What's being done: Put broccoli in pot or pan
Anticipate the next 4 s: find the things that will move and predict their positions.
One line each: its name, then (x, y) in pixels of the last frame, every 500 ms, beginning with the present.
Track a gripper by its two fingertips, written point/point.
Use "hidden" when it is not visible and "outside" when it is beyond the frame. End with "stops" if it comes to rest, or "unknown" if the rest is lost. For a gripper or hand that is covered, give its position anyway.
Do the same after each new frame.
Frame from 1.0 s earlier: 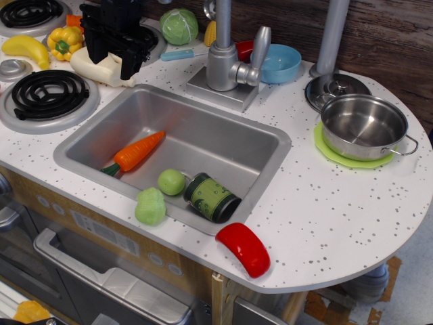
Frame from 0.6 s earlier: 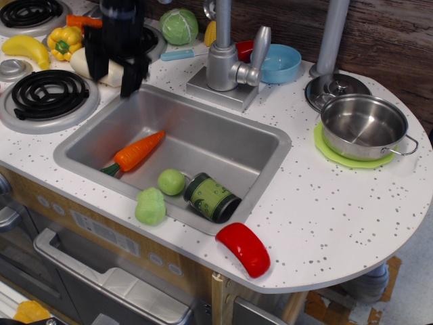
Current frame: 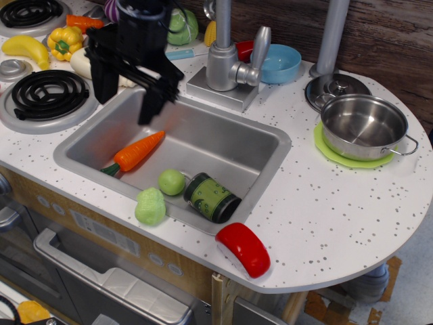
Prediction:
light green toy broccoli: (150, 207) (150, 207) (150, 207) (146, 207) (144, 209) (230, 126) (316, 72) (340, 101) (363, 130)
black robot gripper: (102, 104)/(143, 125) (118, 171)/(163, 190) (116, 202)/(160, 217) (124, 211)/(162, 224) (127, 211)/(162, 225) (212, 128)/(249, 142) (297, 80)/(335, 87) (314, 88)/(355, 93) (332, 95)/(375, 100)

